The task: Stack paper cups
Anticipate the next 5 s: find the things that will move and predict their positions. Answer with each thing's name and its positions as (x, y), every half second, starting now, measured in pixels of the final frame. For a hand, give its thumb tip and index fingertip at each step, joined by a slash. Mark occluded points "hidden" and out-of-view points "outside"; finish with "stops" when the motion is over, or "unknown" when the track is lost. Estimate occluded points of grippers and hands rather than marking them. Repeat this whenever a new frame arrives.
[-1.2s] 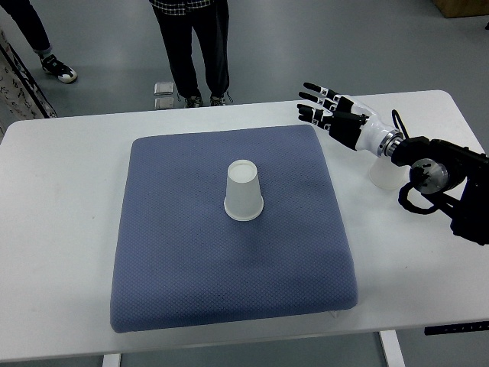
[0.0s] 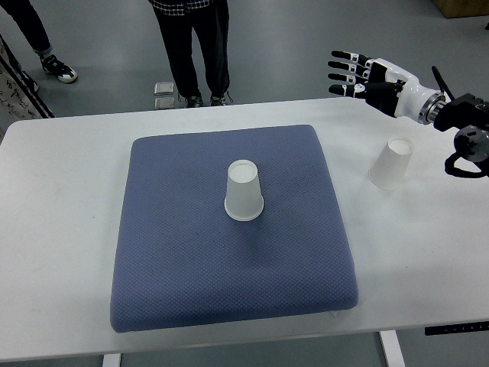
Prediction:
white paper cup: (391, 164) (391, 164) (391, 164) (391, 164) (391, 164) (390, 165) (372, 123) (282, 119) (256, 143) (252, 154) (249, 152)
white and black robot hand: (355, 94)/(329, 89) (368, 120)/(343, 104) (382, 147)/(357, 118) (396, 173)/(371, 132) (396, 172)/(380, 134) (396, 171)/(390, 135) (379, 130)/(372, 91) (295, 125)/(276, 79) (268, 147)/(241, 108) (264, 157)/(234, 123) (261, 155)/(232, 120)

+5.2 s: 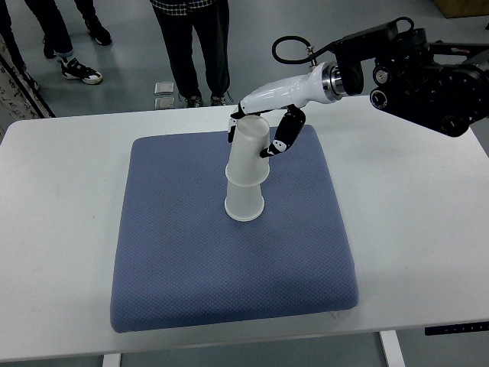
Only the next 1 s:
white paper cup: (248, 151) (242, 163) (244, 187)
white and black robot hand: (261, 154)/(231, 119) (260, 167)/(225, 130) (271, 164)/(225, 123)

